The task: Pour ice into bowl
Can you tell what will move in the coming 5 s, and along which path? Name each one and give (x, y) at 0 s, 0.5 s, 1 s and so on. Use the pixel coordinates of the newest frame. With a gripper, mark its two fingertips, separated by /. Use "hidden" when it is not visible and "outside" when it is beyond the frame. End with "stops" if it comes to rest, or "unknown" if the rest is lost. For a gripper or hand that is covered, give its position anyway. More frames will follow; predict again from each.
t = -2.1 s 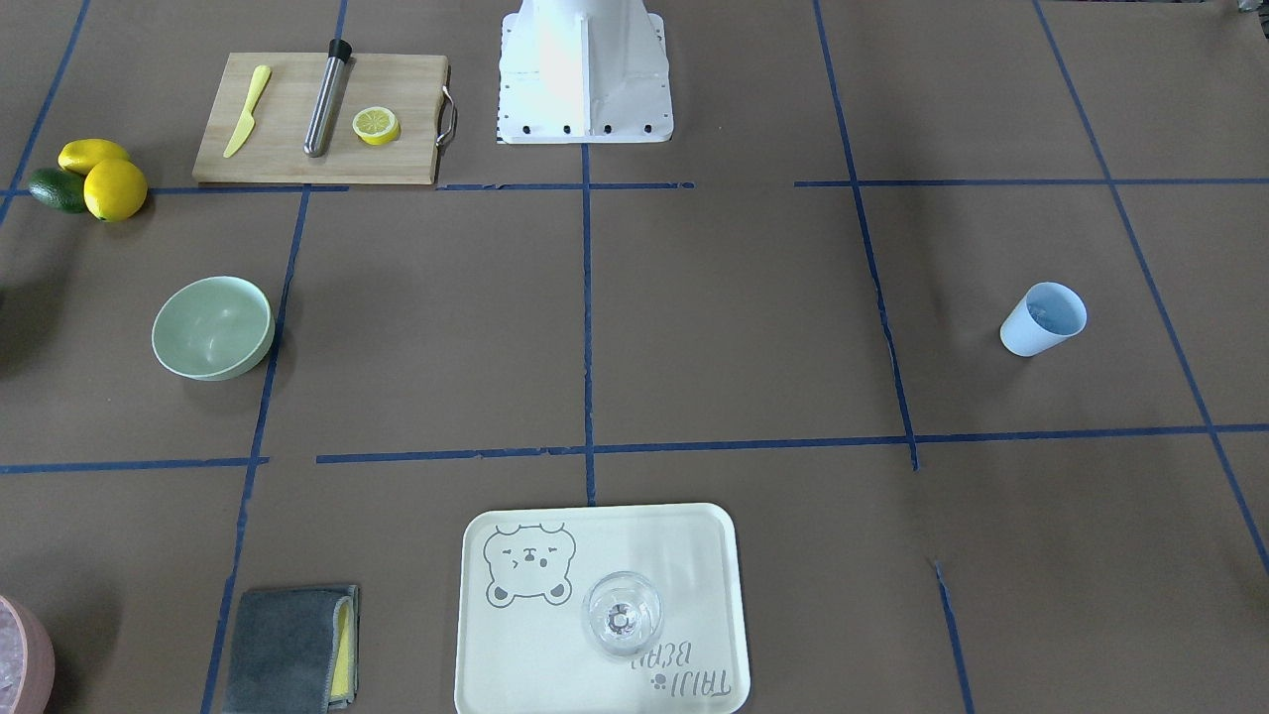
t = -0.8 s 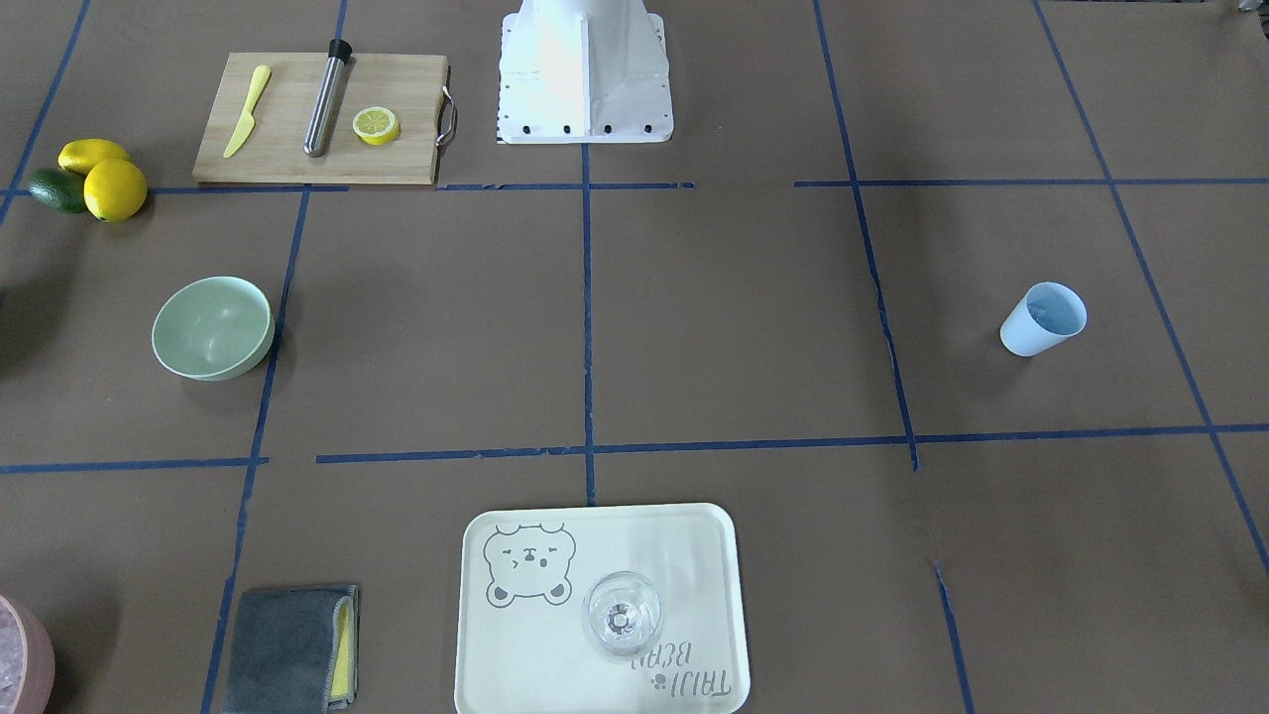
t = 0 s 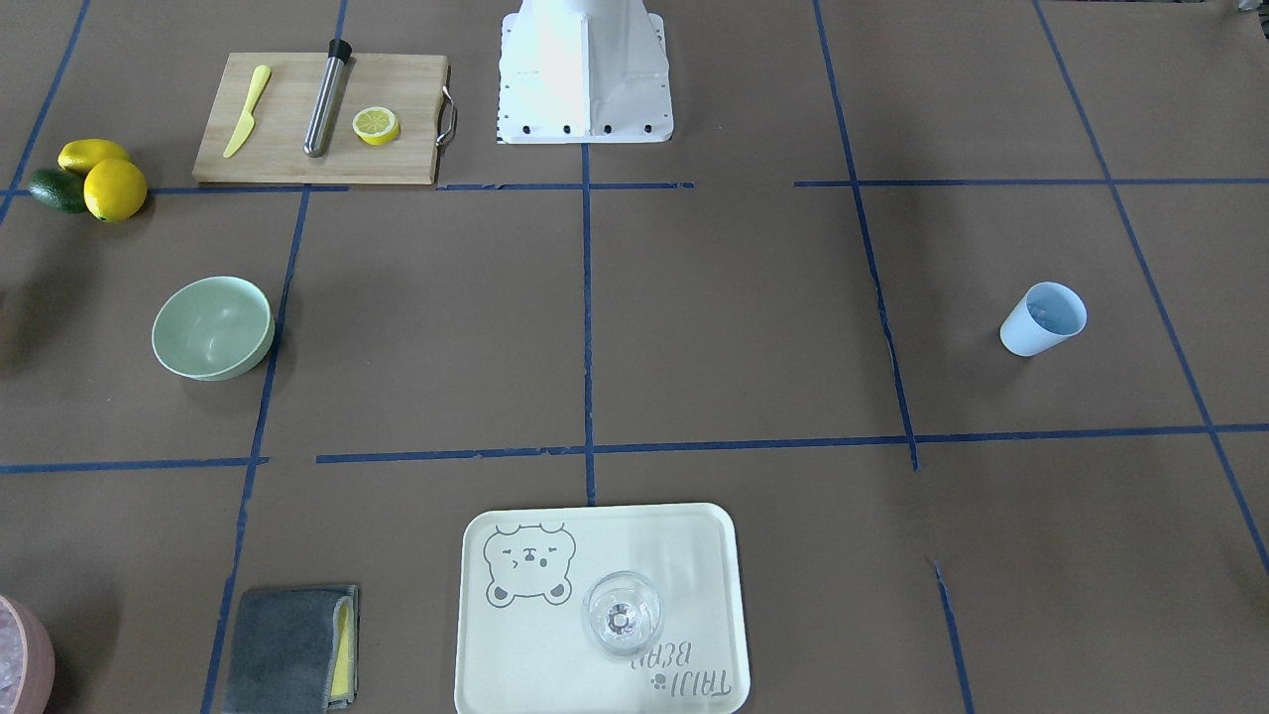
green bowl: (212, 327) (212, 327) (212, 327) (223, 328) (238, 329) (305, 327) (454, 314) (620, 295) (682, 308) (726, 317) (726, 317)
robot's right gripper: outside outside (130, 308)/(48, 337) (193, 346)/(128, 369) (183, 353)/(167, 359) (223, 355)/(220, 356) (426, 329)/(423, 331) (591, 315)/(588, 315) (667, 330)/(664, 331) (696, 322)/(652, 329) (611, 344)/(530, 359)

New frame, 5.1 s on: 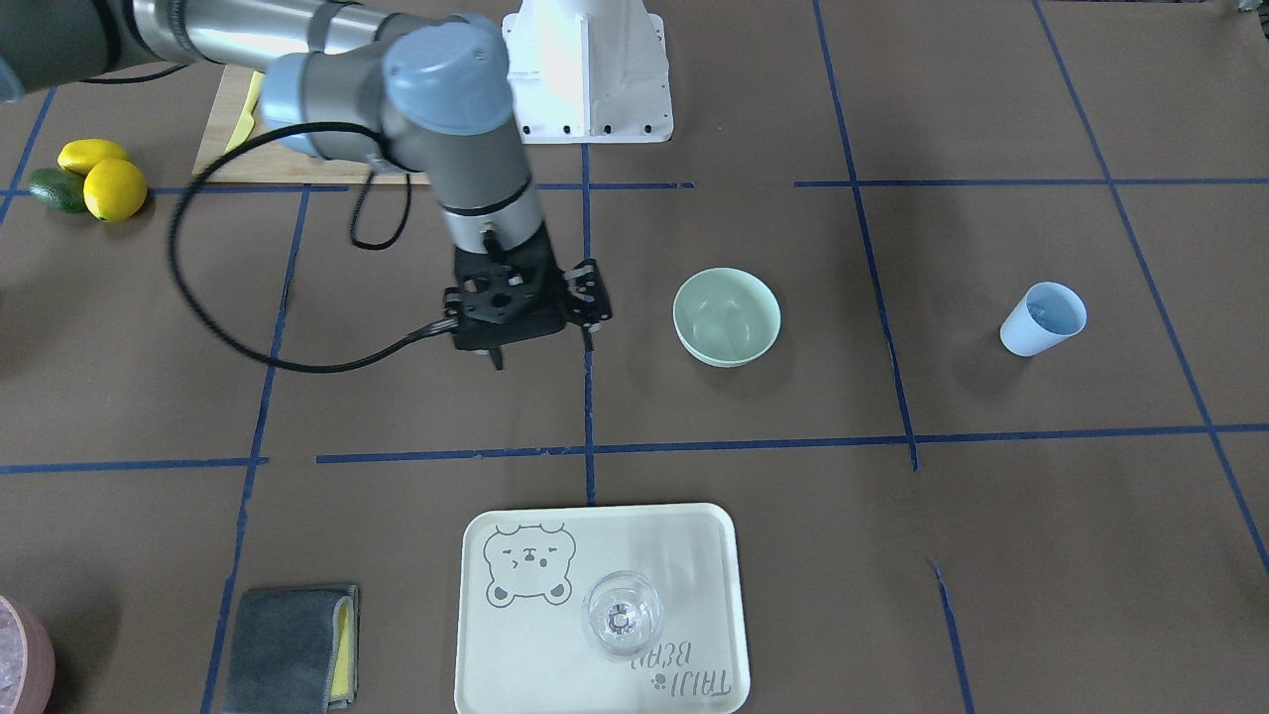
robot's left gripper: outside outside outside outside/(1224, 234) (1172, 262)/(1091, 238) (1098, 253)/(1028, 244) (1090, 258)/(1023, 257) (1073, 280)/(1008, 281) (1051, 302)/(988, 304) (1074, 315)/(1012, 321) (1090, 320)/(1026, 327)
robot's right gripper: (582, 348)/(499, 366) (260, 400)/(163, 441) outside outside outside outside outside outside outside stops

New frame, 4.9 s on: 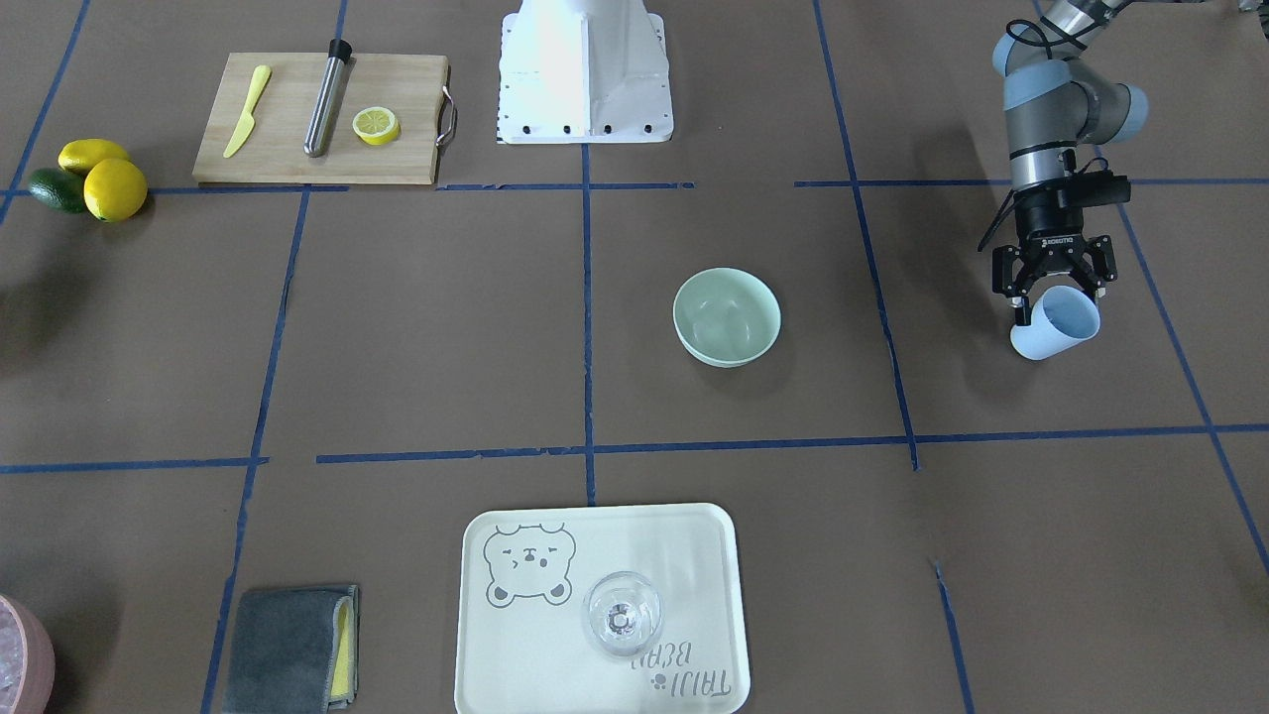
light blue cup: (1055, 323) (1053, 323) (1055, 325) (1055, 326) (1050, 329) (1009, 327) (958, 325) (906, 322) (870, 317) (839, 310) (809, 304)
robot's left gripper: (1091, 320)/(1027, 327) (1086, 325)/(1022, 332) (1087, 336)/(1023, 344) (1081, 346)/(1018, 355) (1072, 355)/(1025, 361) (1043, 342)/(988, 343) (977, 335)/(914, 334) (941, 351)/(884, 352) (906, 359)/(870, 363) (846, 347)/(818, 352) (809, 329)/(792, 335)

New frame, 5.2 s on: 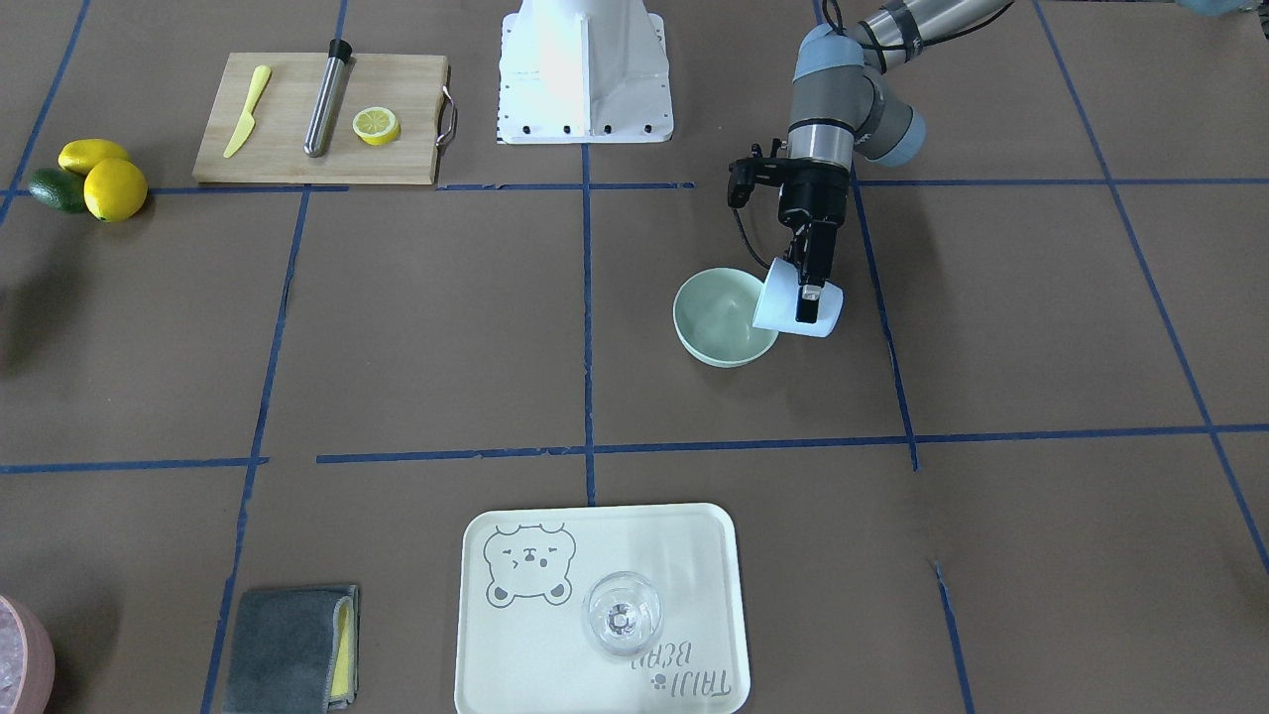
light blue cup: (797, 301) (796, 300) (795, 299) (794, 297) (790, 284) (790, 274) (791, 263) (816, 259) (913, 271) (985, 284) (1037, 300)
robot's left gripper: (805, 327)/(793, 334) (797, 324)/(798, 333) (794, 324)/(801, 334) (793, 324)/(802, 333) (790, 306)/(793, 319) (782, 294)/(757, 297) (790, 297)/(749, 291) (826, 301)/(771, 286) (918, 311)/(865, 299) (1033, 321)/(984, 319) (1068, 334)/(1022, 336)

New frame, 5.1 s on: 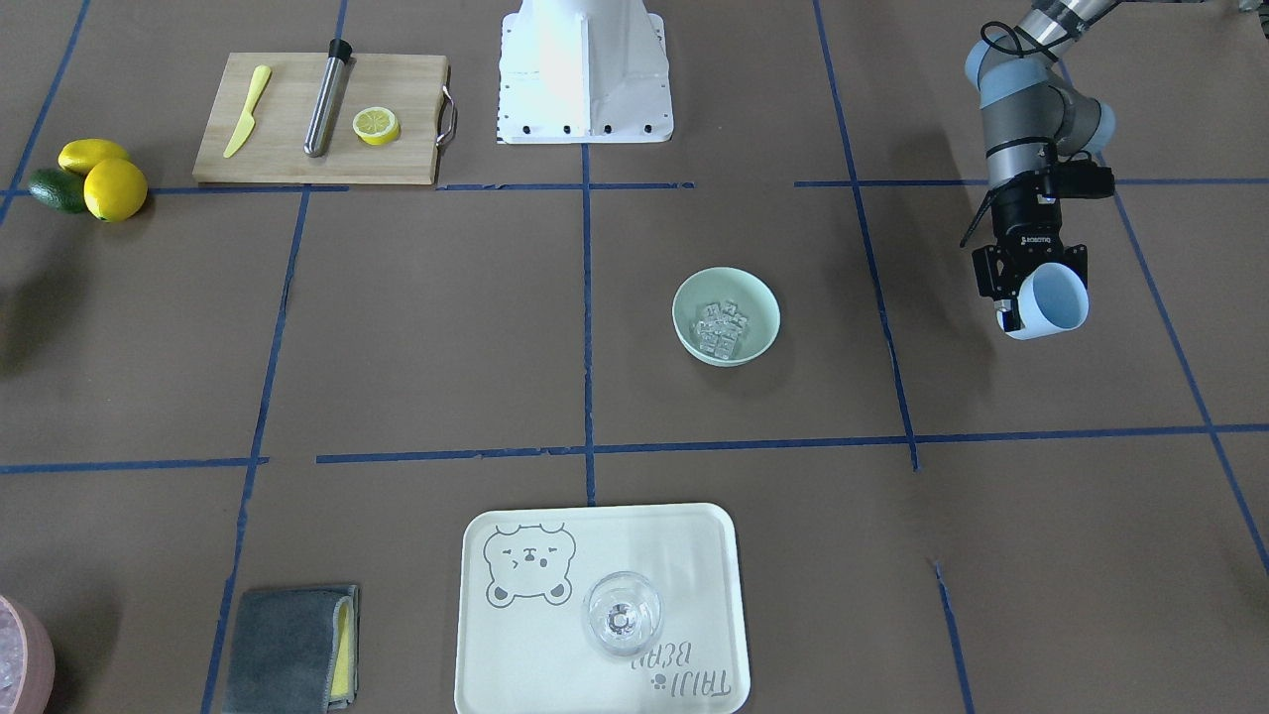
robot's left gripper: (1070, 335)/(1025, 338) (1077, 339)/(1033, 344) (1078, 337)/(1027, 342) (1088, 329)/(1027, 335) (1100, 305)/(1035, 308) (1131, 302)/(1056, 299) outside/(1170, 310) outside outside outside outside
robot's right gripper: outside outside outside outside outside outside outside outside (68, 305)/outside (335, 276)/(257, 323) (568, 255)/(492, 288)

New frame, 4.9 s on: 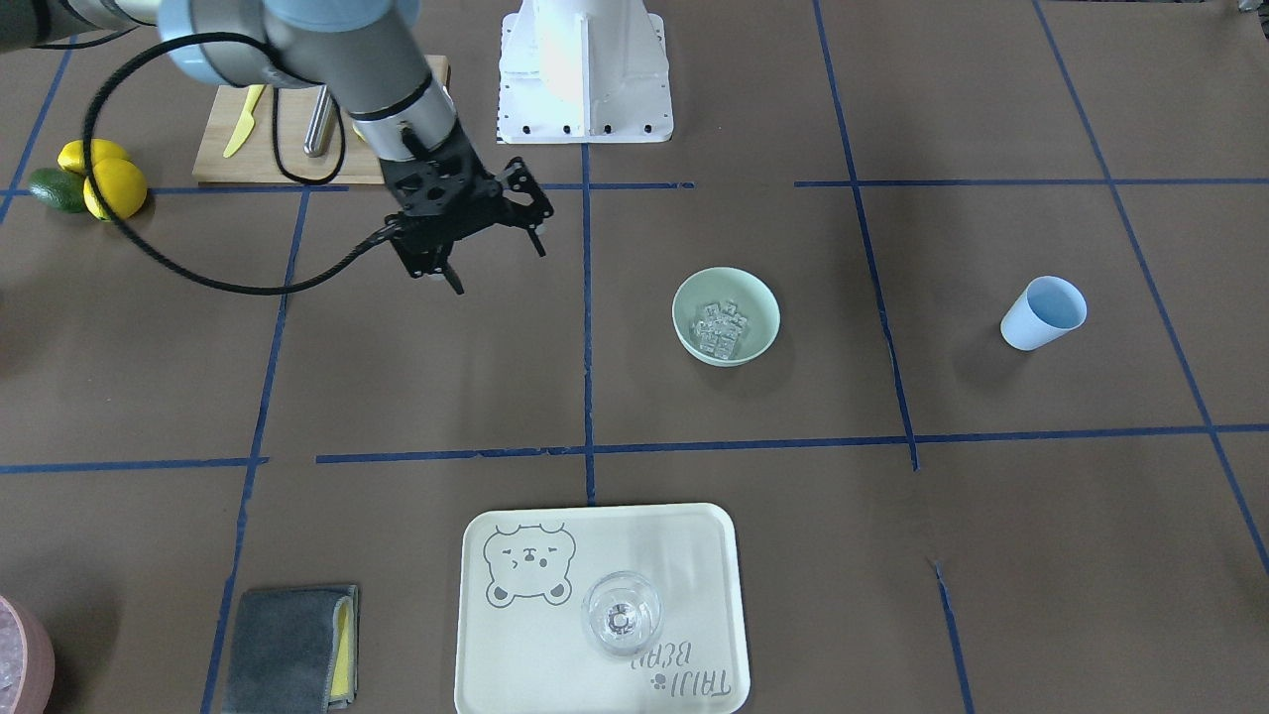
green bowl: (726, 317) (729, 317) (732, 316) (735, 315) (722, 313) (632, 312) (469, 313) (306, 313) (192, 310) (174, 309) (174, 309)
clear ice cubes: (720, 329) (723, 329) (726, 329) (729, 329) (717, 324) (632, 321) (477, 319) (322, 317) (211, 314) (196, 316) (196, 317)
robot's right gripper: (536, 255)/(460, 289) (696, 295)/(624, 313) (703, 330)/(648, 338) (693, 317)/(673, 320) (691, 310)/(688, 310) (580, 328)/(577, 329) (356, 337)/(352, 338) (172, 322)/(169, 323) (122, 331)/(117, 333) (99, 333)/(44, 354) outside

